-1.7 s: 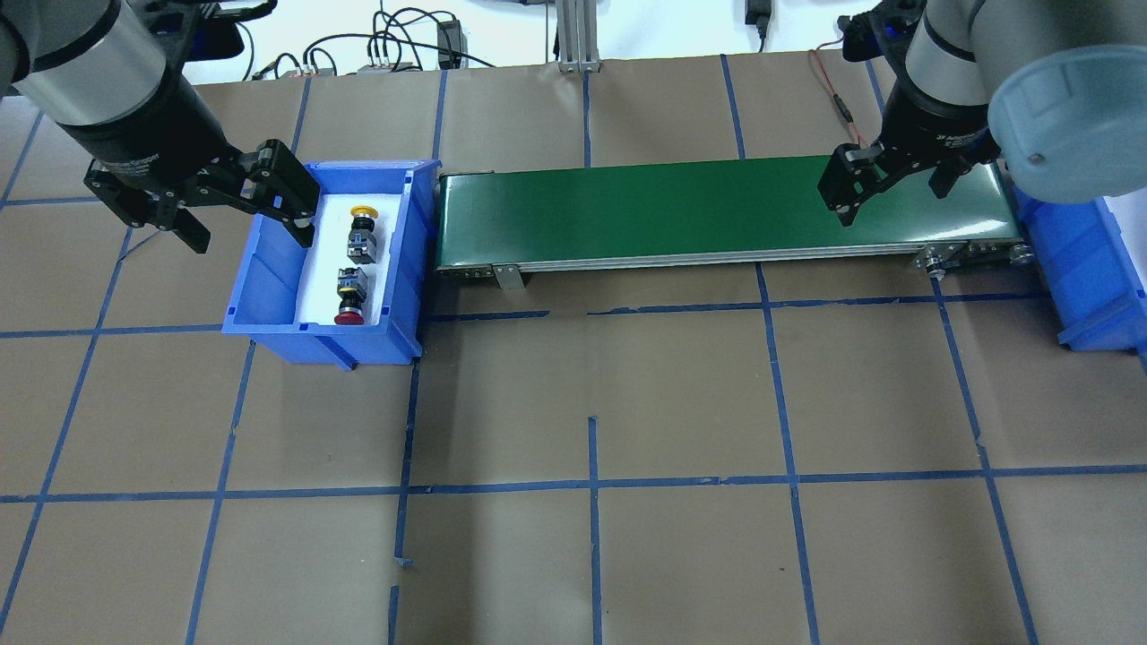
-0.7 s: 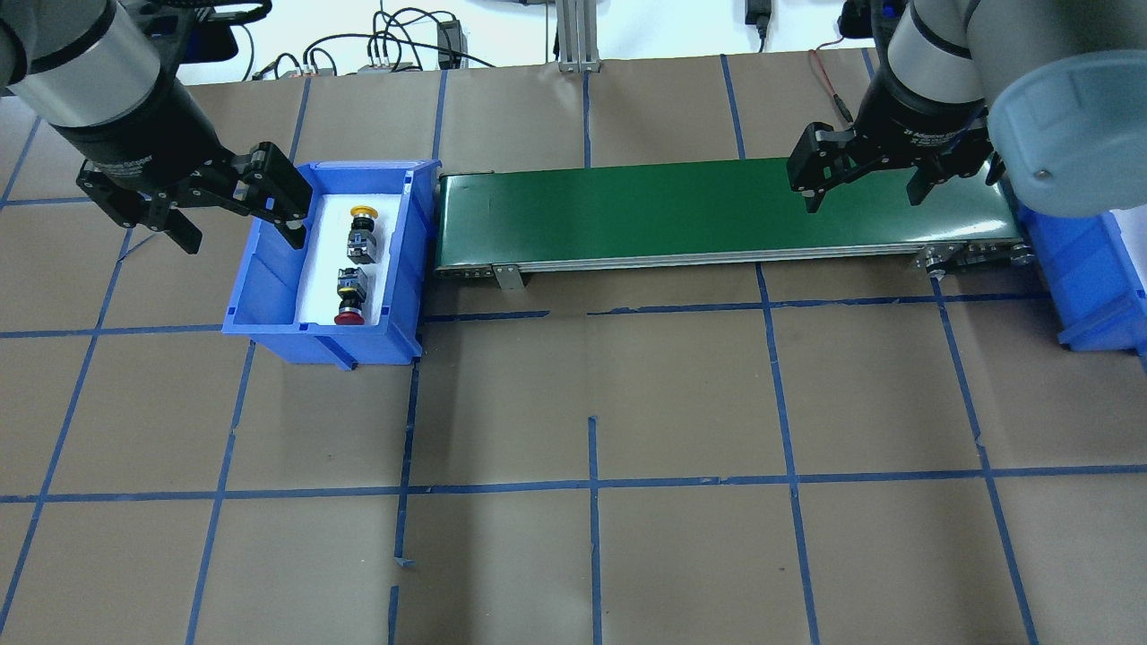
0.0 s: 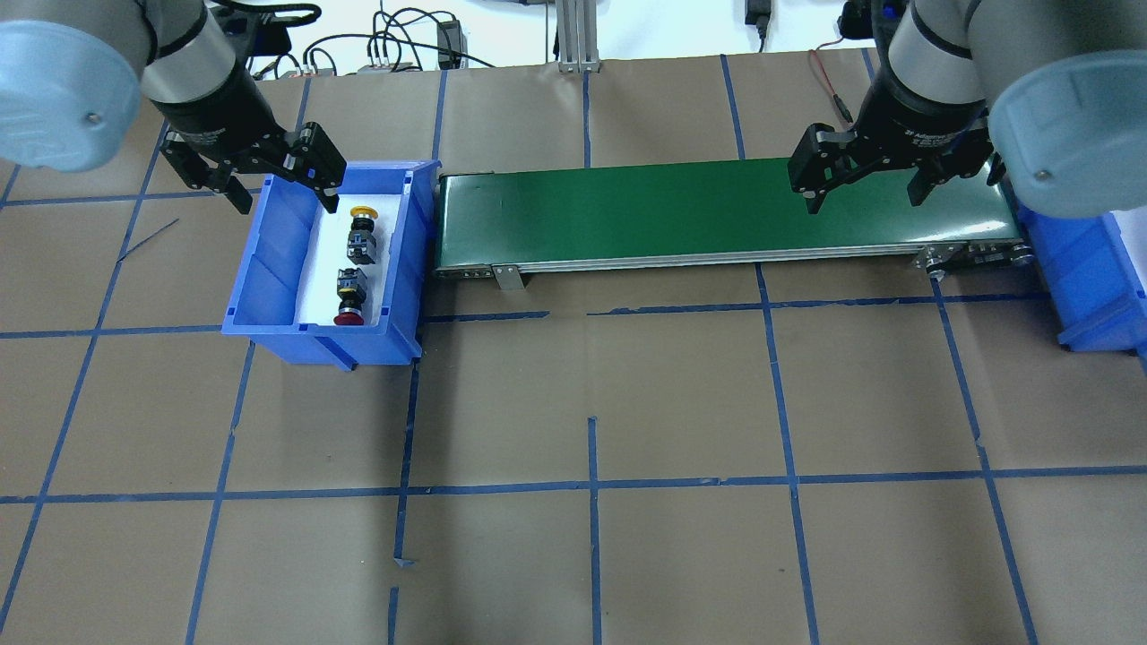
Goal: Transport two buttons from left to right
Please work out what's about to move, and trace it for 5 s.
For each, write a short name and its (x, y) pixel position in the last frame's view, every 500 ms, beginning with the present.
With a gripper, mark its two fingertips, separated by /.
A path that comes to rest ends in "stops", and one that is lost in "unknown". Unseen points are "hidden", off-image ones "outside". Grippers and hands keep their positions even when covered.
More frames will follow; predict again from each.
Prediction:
red push button: (351, 296) (351, 296) (351, 296) (351, 296) (349, 292) (338, 250) (358, 200) (424, 208) (464, 205) (487, 200) (491, 203)
robot's left gripper: (248, 209)/(329, 207) (283, 222)/(351, 220) (301, 273)/(364, 267) (314, 297)/(373, 290) (332, 302)/(364, 299) (317, 250)/(340, 247) (361, 196)/(385, 197) (426, 207)/(445, 217) (471, 204)/(482, 221) (483, 192)/(488, 212) (488, 190)/(492, 210)
robot's right gripper: (814, 206)/(908, 198) (814, 208)/(907, 200) (812, 206)/(906, 199) (805, 205)/(899, 198) (771, 217)/(864, 205) (771, 217)/(862, 206) (782, 216)/(874, 204) (799, 213)/(891, 202) (843, 215)/(936, 206) stops

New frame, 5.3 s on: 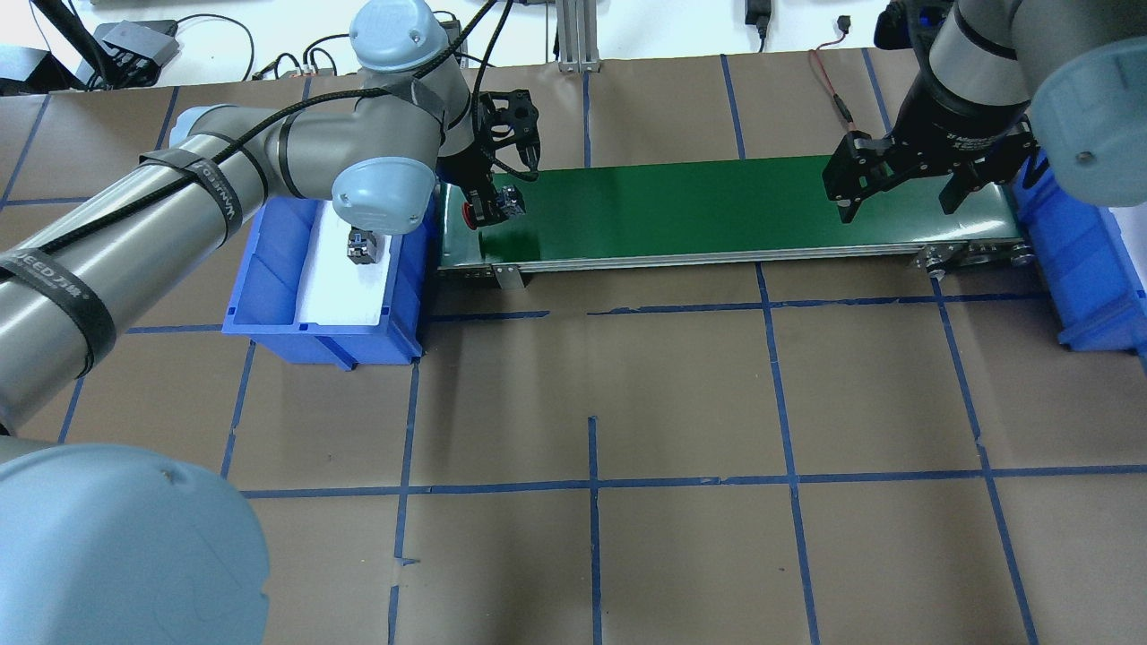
red push button: (493, 208) (500, 217) (508, 226) (516, 224) (528, 224) (536, 224) (546, 223) (556, 222) (567, 222) (576, 222) (586, 222)
yellow push button: (362, 235) (362, 235) (362, 235) (362, 235) (362, 235) (362, 235) (362, 235) (362, 235) (356, 229) (341, 205) (356, 186)
robot's left gripper: (489, 199)/(493, 219) (489, 209)/(495, 240) (467, 172)/(493, 224) (380, 160)/(433, 194) (316, 178)/(378, 191) (315, 218)/(378, 219) (310, 233)/(371, 228) (335, 255)/(377, 249) (350, 258)/(372, 254) (332, 235)/(354, 232) (349, 204)/(374, 205)

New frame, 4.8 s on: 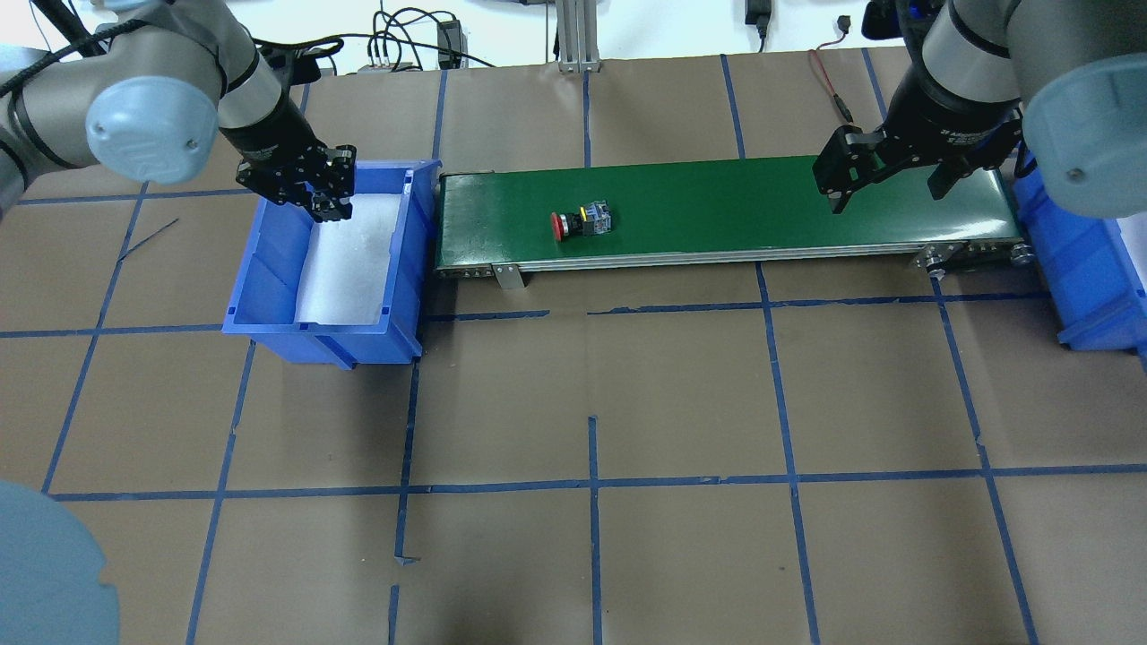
red push button: (582, 222) (593, 221) (603, 220) (612, 220) (621, 220) (634, 219) (646, 218) (656, 217) (666, 217) (676, 217) (685, 217)
yellow push button: (330, 188) (414, 180) (475, 188) (493, 199) (498, 216) (490, 209) (495, 208) (504, 211) (514, 213) (523, 213) (531, 213)
robot's left gripper: (331, 211)/(356, 209) (393, 202)/(417, 210) (449, 205)/(462, 222) (472, 206)/(474, 226) (475, 226)/(477, 245) (467, 208)/(470, 227) (466, 213)/(469, 236) (445, 159)/(461, 217) (344, 150)/(388, 208) (273, 228)/(352, 262) (259, 259)/(352, 269)
robot's right gripper: (837, 206)/(929, 193) (835, 215)/(926, 202) (833, 221)/(924, 209) (833, 222)/(923, 209) (833, 222)/(923, 210) (842, 218)/(933, 205) (844, 211)/(934, 195) (838, 209)/(927, 194) (834, 220)/(914, 197) (823, 201)/(887, 170) (815, 182)/(867, 142)

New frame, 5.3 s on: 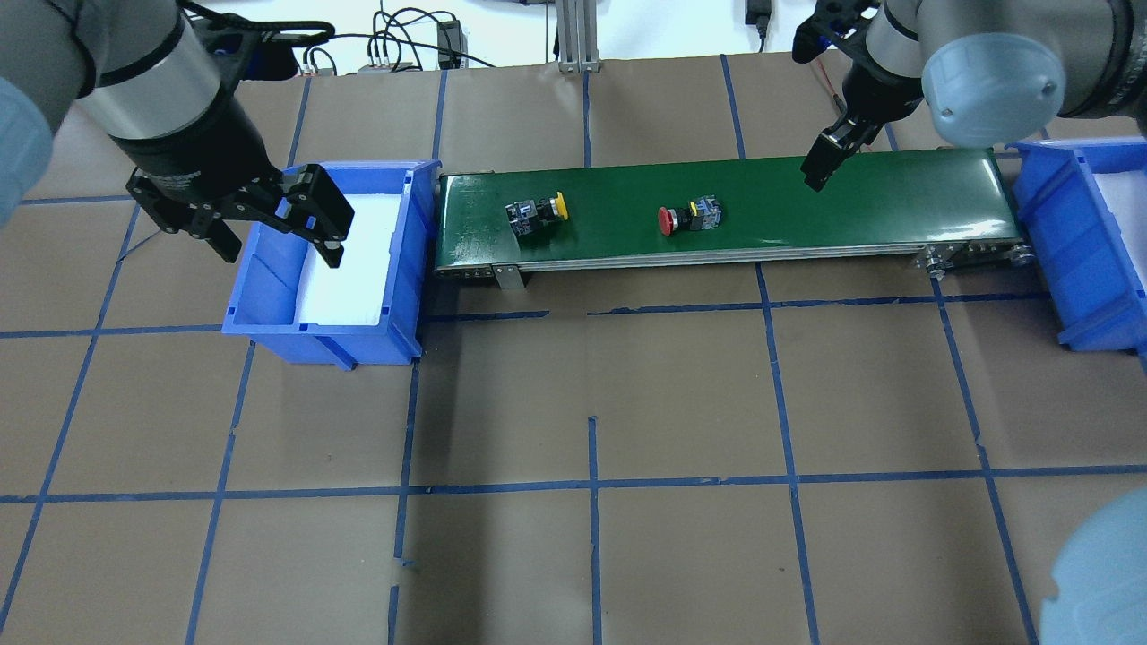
red push button: (690, 217) (704, 215) (714, 215) (724, 215) (733, 215) (744, 214) (752, 213) (765, 211) (781, 208) (857, 166) (1052, 122)
yellow push button: (536, 213) (550, 213) (562, 211) (571, 211) (579, 211) (592, 210) (600, 210) (610, 210) (622, 210) (630, 208) (640, 208)
robot's left gripper: (221, 256)/(316, 256) (201, 256)/(297, 249) (201, 254)/(297, 246) (209, 251)/(305, 244) (220, 247)/(315, 242) (218, 245)/(313, 239) (200, 243)/(299, 241) (209, 232)/(307, 227) stops
robot's right gripper: (809, 186)/(850, 140) (792, 175)/(820, 122) (782, 177)/(798, 119) (777, 195)/(792, 138) (773, 215)/(785, 160) (770, 226)/(779, 173) (770, 230)/(779, 178) (771, 239)/(780, 192) (787, 222)/(791, 203) (860, 183)/(863, 162) (1086, 134)/(1093, 111)

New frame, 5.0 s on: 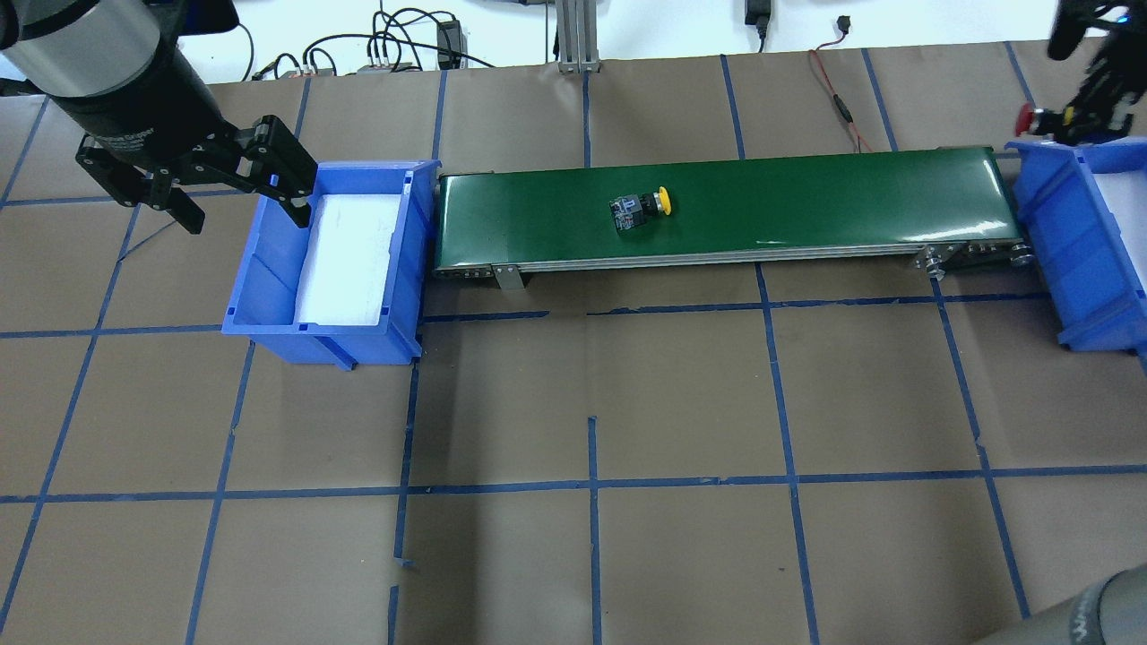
red push button: (1052, 122) hidden hidden hidden hidden (1145, 244) (1145, 250) stops
yellow push button: (640, 208) (650, 207) (661, 207) (672, 206) (681, 205) (690, 204) (700, 204) (709, 204) (720, 203) (732, 202) (741, 202)
robot's right gripper: (1079, 136)/(1085, 112) outside outside outside outside outside (1138, 264)/outside (1129, 264)/outside (1144, 239)/outside outside (1073, 166)/outside

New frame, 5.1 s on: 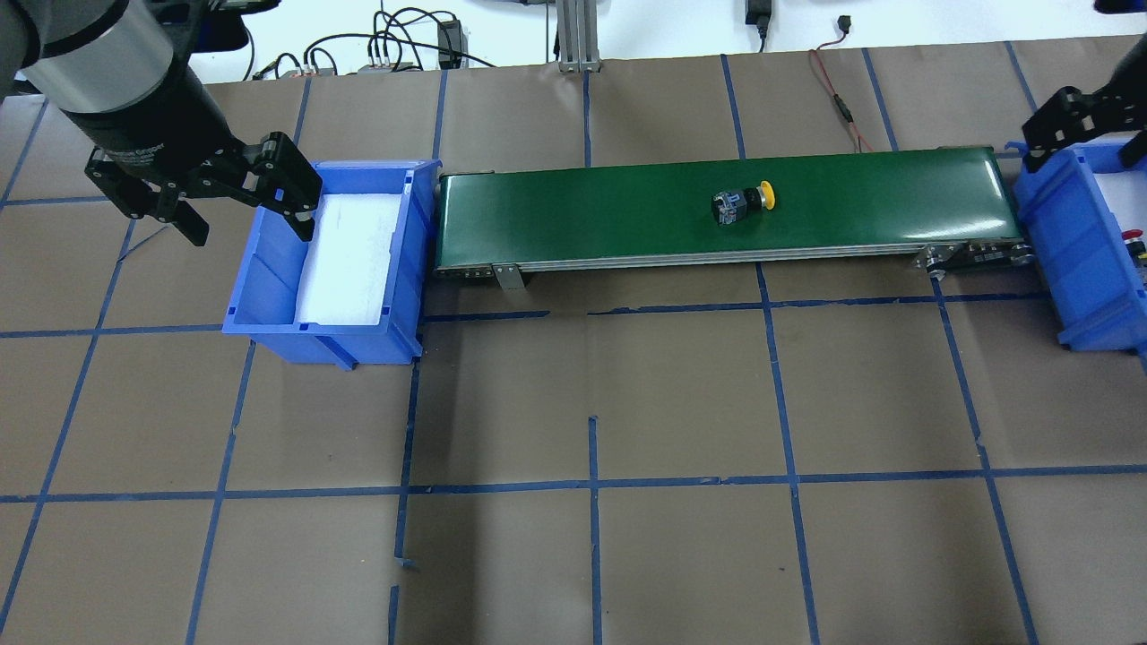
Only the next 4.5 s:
yellow push button: (744, 202) (753, 201) (762, 201) (774, 201) (784, 200) (794, 199) (805, 199) (815, 199) (825, 198) (834, 197)
robot's right gripper: (1034, 164)/(1122, 159) (938, 166)/(1023, 163) (899, 165)/(983, 162) (891, 175)/(973, 166) (889, 190)/(960, 165) (883, 192)/(934, 151) (866, 177)/(891, 122) (864, 174)/(874, 121) (861, 187)/(867, 129) (858, 198)/(863, 141)

